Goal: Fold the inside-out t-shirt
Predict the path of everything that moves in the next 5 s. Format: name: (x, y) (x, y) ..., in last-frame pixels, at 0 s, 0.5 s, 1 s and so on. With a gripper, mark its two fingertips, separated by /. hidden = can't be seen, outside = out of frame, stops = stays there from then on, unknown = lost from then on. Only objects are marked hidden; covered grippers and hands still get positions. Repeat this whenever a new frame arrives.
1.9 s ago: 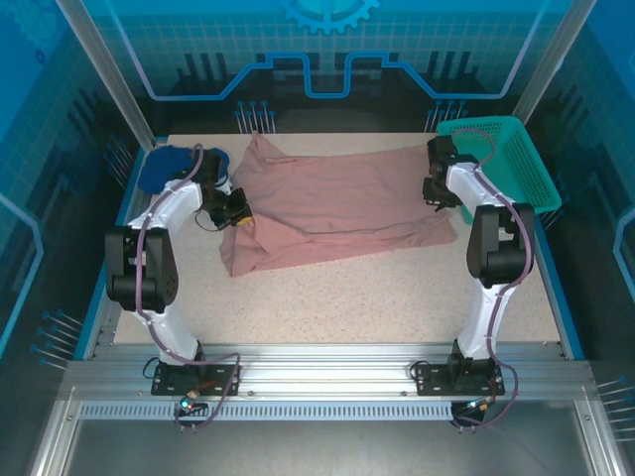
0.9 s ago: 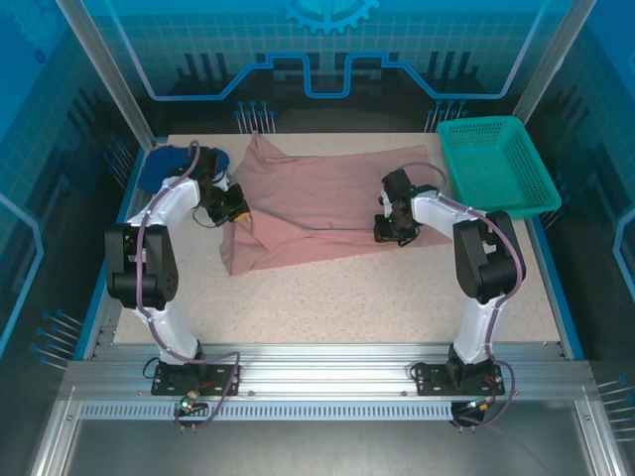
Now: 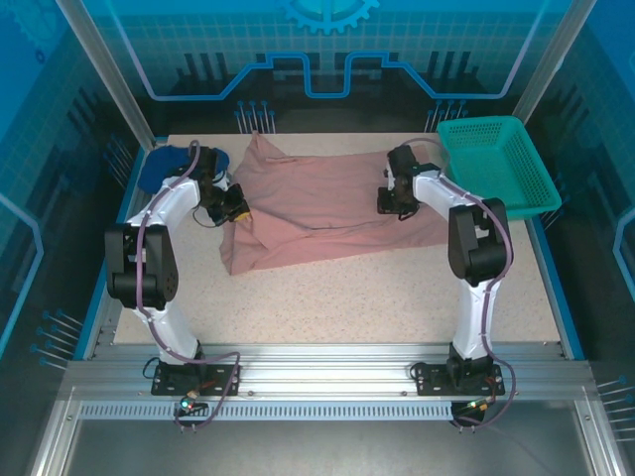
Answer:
robot's left gripper: (247, 214)/(247, 214) (247, 215)/(247, 215) (245, 217)/(248, 214) (245, 227)/(259, 217) (260, 243)/(275, 234) (268, 245)/(274, 242) (274, 220)/(274, 220) (274, 188)/(286, 182) (238, 215)/(253, 208) (246, 206)/(248, 205) (235, 206)/(239, 205)
robot's right gripper: (382, 210)/(390, 210) (375, 229)/(382, 229) (369, 218)/(375, 219) (377, 224)/(385, 224) (377, 226)/(386, 227) (379, 227)/(388, 227) (380, 227)/(389, 227) (383, 231)/(392, 231) (382, 229)/(392, 229) (383, 229)/(392, 229) (391, 237)/(401, 238)

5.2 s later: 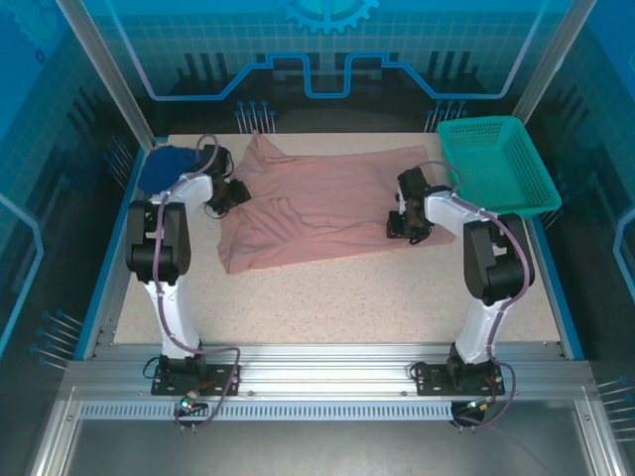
pink t-shirt: (327, 204) (327, 205) (329, 217) (331, 233) (331, 238) (331, 251) stops
robot's left gripper: (229, 207)/(244, 200) (247, 252)/(261, 240) (243, 264)/(257, 253) (240, 262)/(255, 251) (258, 244)/(272, 232) (250, 262)/(265, 251) (260, 204)/(275, 194) (269, 203)/(280, 196) (259, 169)/(273, 164) (261, 170)/(274, 166) (261, 167)/(263, 166)
robot's right gripper: (393, 235)/(404, 236) (420, 232)/(435, 234) (433, 254)/(449, 255) (420, 256)/(442, 259) (412, 236)/(431, 239) (416, 253)/(435, 255) (396, 227)/(416, 227) stops

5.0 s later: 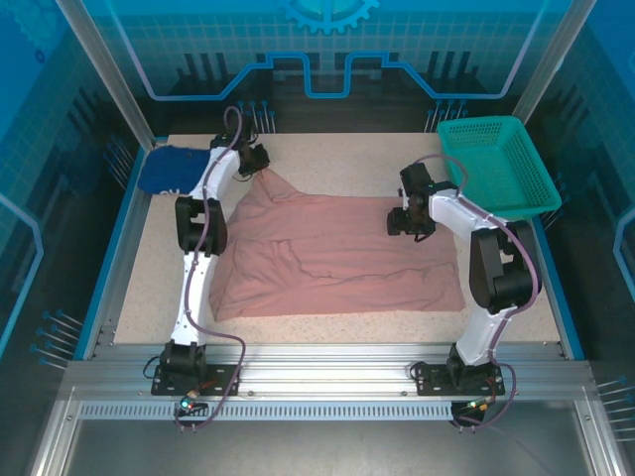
pink t-shirt: (331, 252) (331, 252) (331, 252) (331, 252) (332, 250) (334, 249) (334, 247) (335, 251) (336, 258) (336, 264) (337, 265)
robot's left gripper: (261, 167)/(263, 166) (264, 167)/(265, 166) (264, 162)/(264, 162) (265, 164)/(265, 164) (265, 164)/(265, 164) (265, 160)/(265, 160) (260, 151)/(261, 151) (254, 175)/(255, 175) (252, 198)/(252, 198) (249, 216)/(250, 216) (246, 226)/(246, 226)
robot's right gripper: (395, 230)/(415, 230) (405, 207)/(425, 207) (426, 197)/(445, 199) (427, 198)/(444, 201) (426, 193)/(437, 195) (430, 192)/(431, 192) (433, 192)/(433, 192) (439, 195)/(440, 195) (444, 203)/(445, 203) (446, 216)/(447, 216) (442, 220)/(443, 220)

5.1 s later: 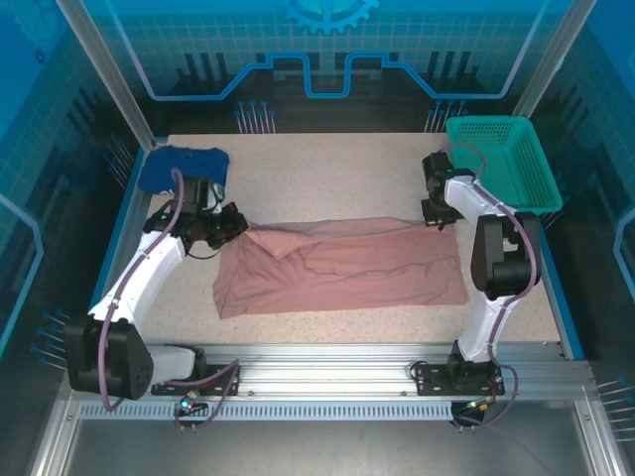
robot's left gripper: (246, 227)/(246, 226) (245, 239)/(245, 239) (245, 240)/(245, 239) (245, 242)/(245, 241) (245, 243)/(245, 242) (244, 243)/(244, 243) (244, 251)/(245, 251) (245, 251)/(245, 250) (245, 251)/(245, 251) (245, 258)/(245, 257) (248, 263)/(248, 263)
robot's right gripper: (443, 221)/(445, 221) (442, 228)/(444, 228) (446, 231)/(448, 231) (445, 231)/(447, 231) (445, 234)/(446, 233) (445, 243)/(447, 243) (441, 248)/(449, 246) (430, 241)/(441, 240) (432, 260)/(442, 259) (408, 246)/(421, 245) (293, 279)/(307, 265)

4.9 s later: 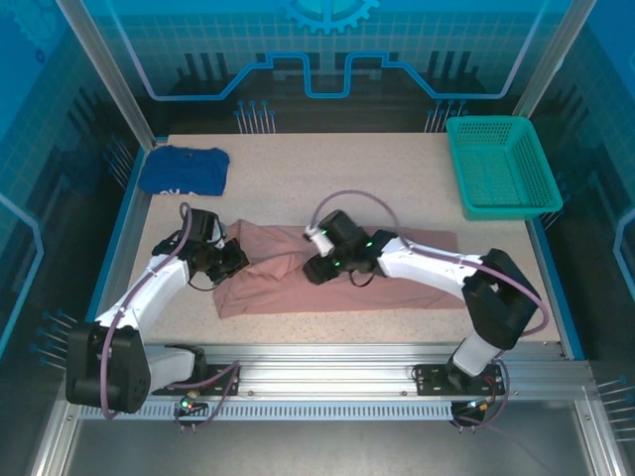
robot's left gripper: (246, 265)/(247, 264) (250, 253)/(250, 252) (251, 251)/(251, 250) (251, 250)/(251, 250) (251, 260)/(251, 260) (239, 280)/(252, 270) (252, 264)/(266, 254) (223, 254)/(244, 238) (217, 264)/(245, 248) (233, 262)/(259, 254) (243, 261)/(256, 257)
robot's right gripper: (310, 270)/(324, 260) (273, 281)/(292, 258) (269, 270)/(291, 246) (284, 261)/(302, 244) (291, 268)/(301, 257) (299, 293)/(311, 275) (289, 268)/(301, 260) (296, 270)/(309, 263) (304, 268)/(318, 262) (309, 269)/(323, 264) (311, 271)/(324, 265)

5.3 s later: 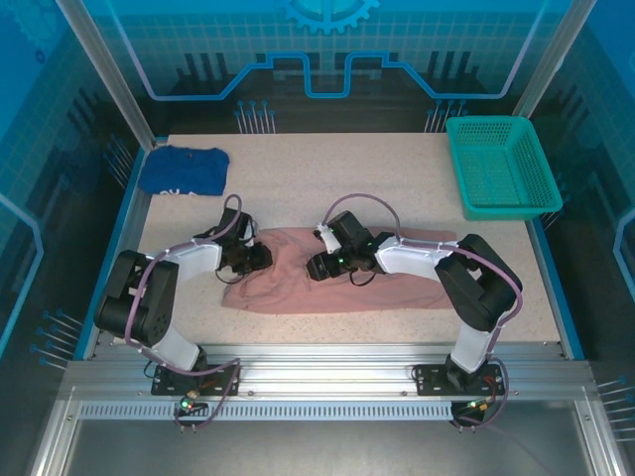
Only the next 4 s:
pink t-shirt: (343, 271) (342, 270) (317, 263) (294, 258) (273, 253) (261, 251) (277, 251) (291, 252) (303, 253)
robot's left gripper: (263, 264)/(269, 262) (254, 259)/(255, 259) (228, 246)/(229, 246) (205, 235)/(206, 235) (185, 224)/(186, 224) (180, 218)/(180, 218) (208, 217)/(209, 217) (258, 227)/(259, 227) (284, 225)/(285, 225)
robot's right gripper: (311, 271)/(324, 265) (321, 259)/(335, 254) (349, 242)/(366, 240) (365, 241)/(383, 241) (353, 246)/(370, 246) (337, 251)/(352, 249) stops

